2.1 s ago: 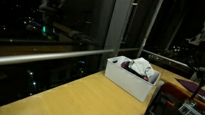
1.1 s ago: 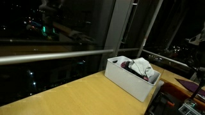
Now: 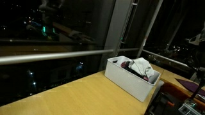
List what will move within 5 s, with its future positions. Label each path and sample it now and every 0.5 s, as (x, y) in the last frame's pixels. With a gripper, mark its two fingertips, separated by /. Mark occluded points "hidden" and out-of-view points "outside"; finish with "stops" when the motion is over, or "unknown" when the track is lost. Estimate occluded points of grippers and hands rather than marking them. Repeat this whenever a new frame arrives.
white towel: (141, 67) (141, 67) (141, 67) (141, 67) (141, 67) (141, 68) (140, 68) (139, 70) (137, 71) (136, 56) (130, 43)
gripper: (200, 78)/(200, 77) (200, 78)/(200, 77) (195, 75)/(195, 74) (173, 64)/(172, 64) (156, 57)/(152, 60) (150, 58)/(145, 62) (144, 67)/(140, 70) (139, 75)/(134, 76) (137, 73)/(135, 74) (138, 57)/(138, 57) (137, 37)/(137, 37)

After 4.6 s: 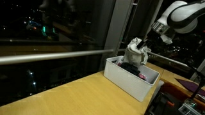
white towel: (136, 53) (128, 40) (110, 44) (116, 61) (117, 76) (110, 97) (109, 102) stops
gripper: (139, 53)/(139, 53) (135, 35)/(135, 35) (117, 41)/(117, 41) (119, 59)/(119, 59) (124, 65)/(121, 65) (130, 54)/(125, 55) (131, 57)/(126, 58) (132, 66)/(127, 69) (133, 69)/(128, 72) (132, 77)/(127, 79) (131, 75)/(127, 77)

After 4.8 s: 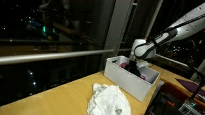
navy blue garment: (132, 72) (132, 68) (132, 57) (131, 41) (132, 30) (122, 32) (119, 46) (117, 59) (114, 70) (105, 90) (103, 94)
peach shirt: hidden hidden (122, 53) (120, 47) (105, 52) (78, 65) (88, 78) (93, 86) (92, 91) (85, 102) (83, 104)
pink garment: (132, 72) (131, 68) hidden (109, 31) (93, 17) (71, 4) (85, 33) (92, 46) (93, 50) (96, 77) (96, 85)
small white cloth: hidden hidden (119, 41) (117, 27) hidden hidden (98, 28) (96, 42) (94, 60) (81, 92) (78, 99)
red and green plush toy: hidden hidden (119, 62) (117, 72) (117, 83) (118, 87) (118, 87) hidden hidden (118, 87) (118, 87)
gripper: (131, 76)/(127, 78) (130, 70)/(128, 71) (129, 53)/(128, 53) (126, 34)/(126, 34) (123, 6)/(122, 6) (104, 1)/(103, 1) (110, 30)/(109, 30) (113, 49)/(112, 49) (112, 50)/(111, 51) (117, 49)/(114, 49) (127, 52)/(123, 53)

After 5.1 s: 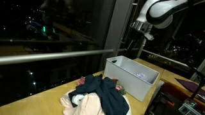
purple checkered garment: (138, 77) (138, 77) (138, 77) (137, 78) (136, 79) (133, 76) (129, 66) (126, 51) (116, 47) (106, 64) (102, 87)
brown plush animal: hidden hidden hidden (142, 81) (142, 82) (139, 78) (138, 64) (141, 46) (141, 37) (136, 58) (132, 81)
gripper: (129, 52)/(125, 54) (133, 64)/(129, 66) (135, 75)/(131, 78) (133, 81)/(128, 83) (130, 82)/(127, 83) (128, 77)/(128, 77) (130, 60)/(130, 60) (132, 41)/(132, 41) (126, 29)/(126, 29) (112, 49)/(112, 49) (113, 74)/(112, 76)

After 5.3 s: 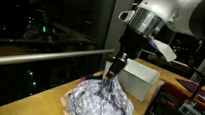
white towel: hidden (109, 102) hidden hidden hidden hidden hidden hidden hidden (108, 102) (104, 103)
peach shirt: (83, 104) (83, 104) (83, 104) (83, 104) (83, 104) (83, 104) (83, 104) (83, 104) (83, 104) (80, 104) (73, 104)
pink garment: (96, 85) (96, 85) (96, 85) (96, 85) (96, 85) (96, 85) (96, 85) (96, 85) (96, 85) (95, 86) (91, 85)
purple checkered garment: (99, 99) (100, 95) (99, 98) (99, 98) (99, 98) (99, 98) (99, 98) (99, 98) (99, 100) (96, 103) (90, 102)
gripper: (111, 71)/(108, 76) (120, 33)/(117, 35) (123, 27)/(122, 26) (123, 28)/(122, 27) (123, 28)/(122, 27) (123, 32)/(122, 33) (117, 48)/(114, 53) (107, 64)/(101, 72) (102, 85)/(95, 95) (98, 98)/(90, 109) (89, 99)/(84, 105)

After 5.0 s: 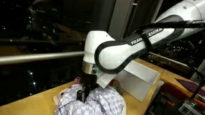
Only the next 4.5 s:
peach shirt: (73, 104) (70, 104) (68, 105) stops
purple checkered garment: (90, 102) (88, 97) (86, 92) (99, 83) (123, 69) (147, 50) (152, 39) (156, 29) (150, 36) (143, 43)
gripper: (89, 99)/(84, 105) (72, 100)/(71, 101) (72, 80)/(71, 80) (109, 55)/(108, 55) (140, 37)/(139, 37) (166, 20)/(166, 20) outside outside (155, 12)/(155, 12) (152, 21)/(152, 21)

